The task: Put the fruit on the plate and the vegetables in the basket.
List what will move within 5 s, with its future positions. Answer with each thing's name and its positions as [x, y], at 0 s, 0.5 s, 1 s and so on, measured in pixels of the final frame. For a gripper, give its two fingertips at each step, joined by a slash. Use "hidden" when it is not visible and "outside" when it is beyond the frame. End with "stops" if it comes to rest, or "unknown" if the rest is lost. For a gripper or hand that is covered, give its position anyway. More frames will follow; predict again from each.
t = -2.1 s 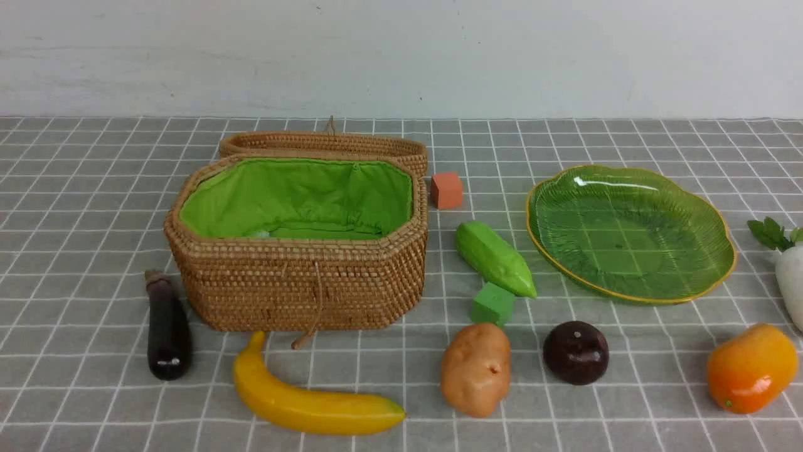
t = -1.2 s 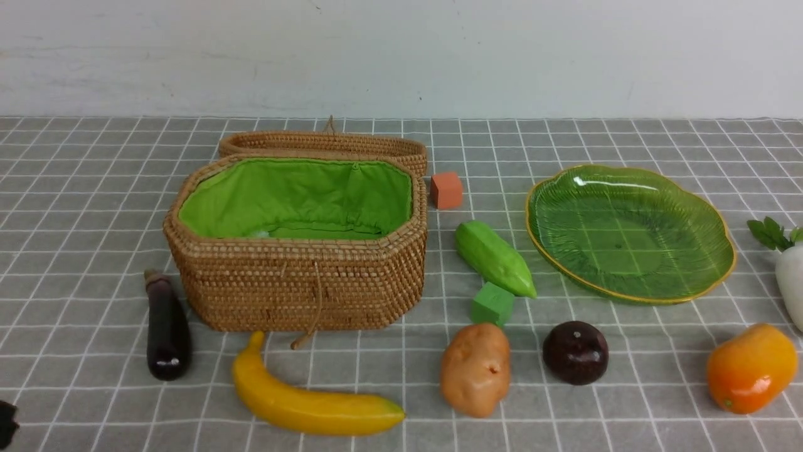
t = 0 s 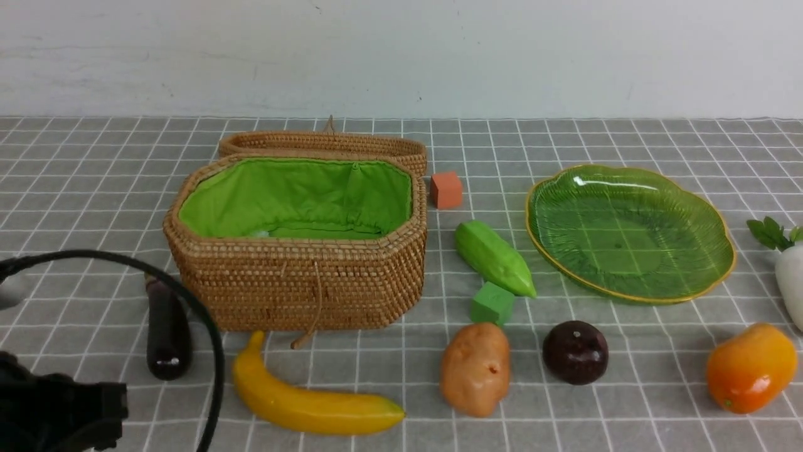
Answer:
purple eggplant: [168, 329] [168, 329] [168, 329] [168, 329] [168, 329] [168, 329] [165, 328] [131, 243] [187, 181] [316, 171] hidden
robot's left gripper: [110, 430]/[110, 430] [136, 364]/[136, 364] [135, 370]/[135, 370] [129, 375]/[129, 375] [128, 338]/[149, 332] [137, 337]/[196, 324] [154, 355]/[198, 347] [120, 348]/[164, 338] [197, 171]/[219, 203] [283, 172]/[297, 204] [258, 170]/[288, 199]
robot's right gripper: outside [505, 388]/[506, 386] [661, 158]/[665, 157] [756, 332]/[762, 330] [704, 321]/[709, 318] [695, 329]/[700, 325] [696, 342]/[700, 338] [692, 341]/[696, 337] outside outside outside

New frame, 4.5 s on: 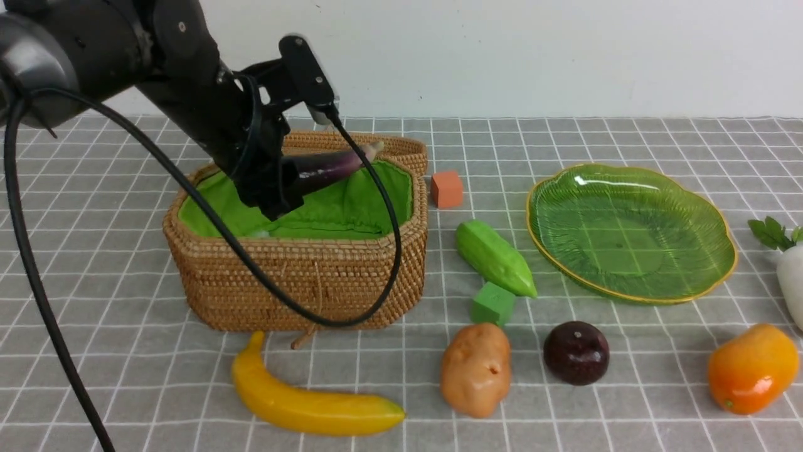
yellow banana: [307, 402] [307, 402] [307, 402] [310, 389] [414, 331] [622, 236] [623, 256] stops
robot's left gripper: [283, 172]/[297, 204] [258, 170]/[288, 199] [322, 407]/[326, 433] [330, 397]/[332, 428] [508, 278]/[522, 312] [660, 214]/[674, 240] [659, 206]/[689, 261] [585, 186]/[587, 187] [471, 350]/[504, 374] [449, 339]/[501, 374] [449, 338]/[500, 372]

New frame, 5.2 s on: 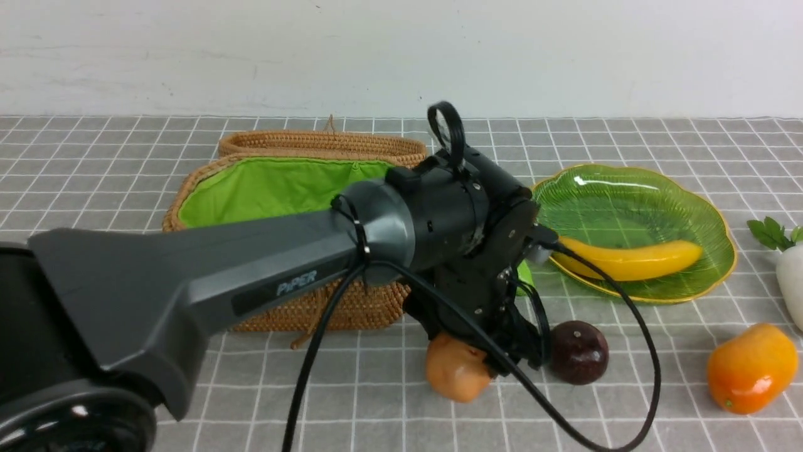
brown potato: [462, 358] [392, 292] [323, 226] [287, 210] [274, 221] stops
green gourd: [494, 257] [494, 257] [494, 257] [494, 257] [494, 257] [494, 257] [497, 258] [501, 260] [506, 257] [538, 183] [544, 156]
robot's left gripper: [445, 334]/[497, 369] [450, 245]/[505, 291] [299, 148]/[318, 203] [262, 134]/[298, 190] [279, 186]/[306, 197] [266, 209]/[266, 209] [168, 288]/[168, 288] [179, 306]/[180, 306] [180, 313]/[180, 313] [173, 306]/[173, 306] [182, 316]/[182, 316]
robot's right gripper: outside outside outside outside outside [548, 246]/[559, 242] [491, 244]/[514, 233] [468, 261]/[503, 240] [471, 262]/[498, 246] [489, 180]/[522, 166] [633, 164]/[678, 150]

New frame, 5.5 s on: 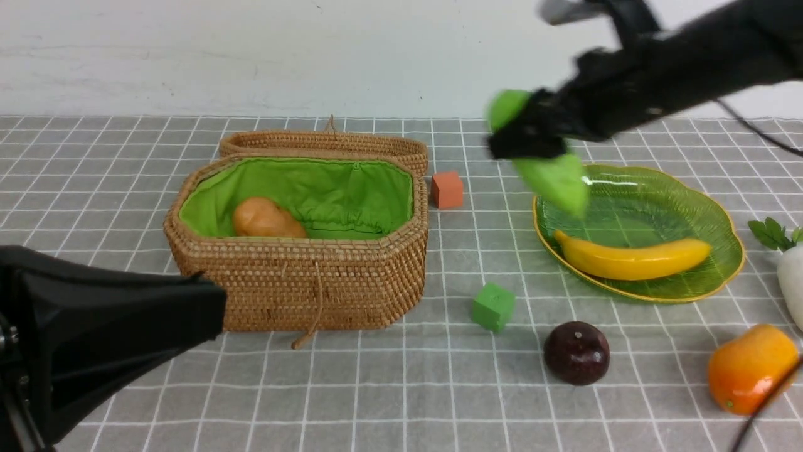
green gourd: [540, 151] [429, 196] [342, 233] stops
dark purple plum: [576, 352] [576, 352] [576, 352] [576, 352] [578, 351] [588, 345] [610, 298] [673, 178] [648, 192] [618, 201] [600, 211]
robot's left gripper: [217, 305]/[217, 306] [183, 281]/[183, 281] [180, 287]/[180, 287] [219, 347]/[219, 347] [223, 351]/[223, 351] [226, 357]/[226, 357] [226, 358]/[226, 358] [235, 277]/[235, 277] [234, 286]/[235, 286] stops
robot's right gripper: [486, 146]/[516, 133] [292, 136]/[325, 114] [351, 152]/[383, 135] [619, 219]/[626, 217] [541, 356]/[602, 334] [548, 366]/[596, 348] [557, 310]/[610, 293] [630, 178]/[681, 184] [602, 205]/[647, 212] [601, 197]/[654, 204] [744, 279]/[781, 288]

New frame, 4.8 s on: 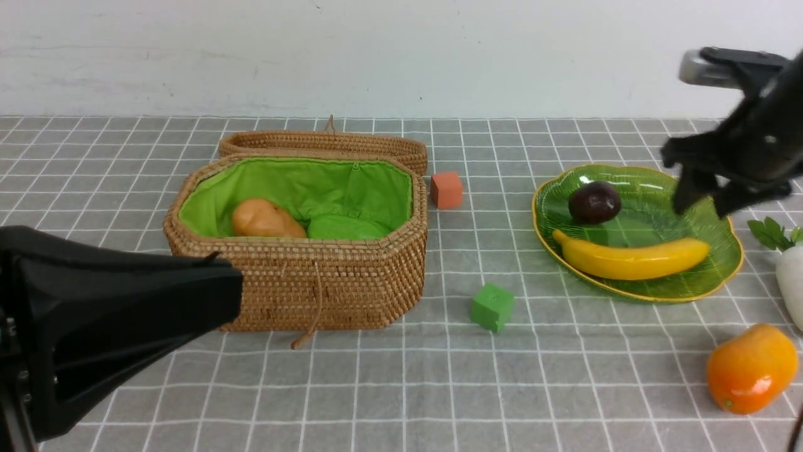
dark purple plum: [595, 203] [609, 223] stops
orange mango: [752, 368] [752, 368] [742, 349] [716, 287] [678, 208] [664, 207] stops
white radish with green leaves: [790, 276] [790, 276] [790, 276] [790, 276] [790, 276] [790, 276] [791, 279] [792, 244] [630, 218] [359, 216] [319, 215]
robot's left gripper: [234, 288]/[234, 288] [234, 299]/[234, 299] [236, 305]/[236, 305] [238, 267]/[238, 267] [243, 262]/[243, 263] [243, 265]/[243, 265] [243, 269]/[243, 269] [242, 276]/[242, 276] [153, 289]/[153, 289] [114, 270]/[114, 270] [124, 234]/[124, 234]
robot's right gripper: [672, 207]/[712, 209] [754, 334]/outside [712, 369]/[770, 397] [681, 220]/[730, 241] [643, 190]/[694, 205] [770, 211]/outside [783, 289]/outside [765, 298]/outside [528, 92]/[568, 90] [307, 181]/[352, 153] [463, 27]/[487, 15]

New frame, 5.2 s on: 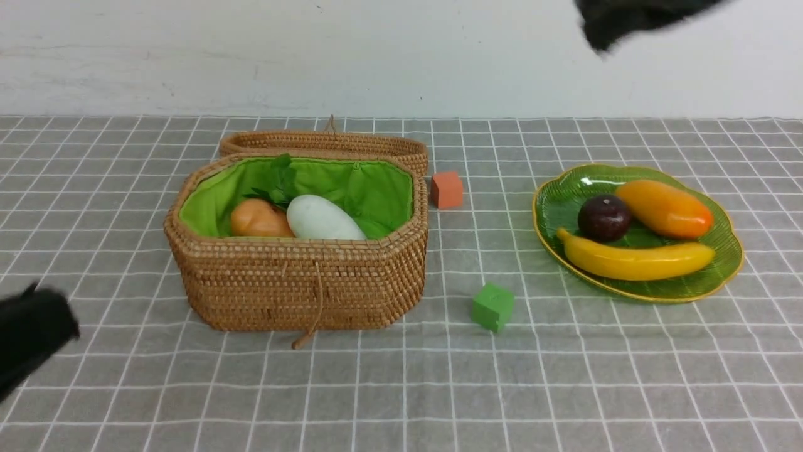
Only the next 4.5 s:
robot's left gripper: [72, 307]/[72, 307] [74, 398]/[74, 399] [82, 440]/[84, 442] outside outside outside [4, 431]/[5, 431] outside stops
robot's right gripper: [594, 41]/[597, 39] [730, 329]/[733, 329] [749, 389]/[753, 388] outside outside stops

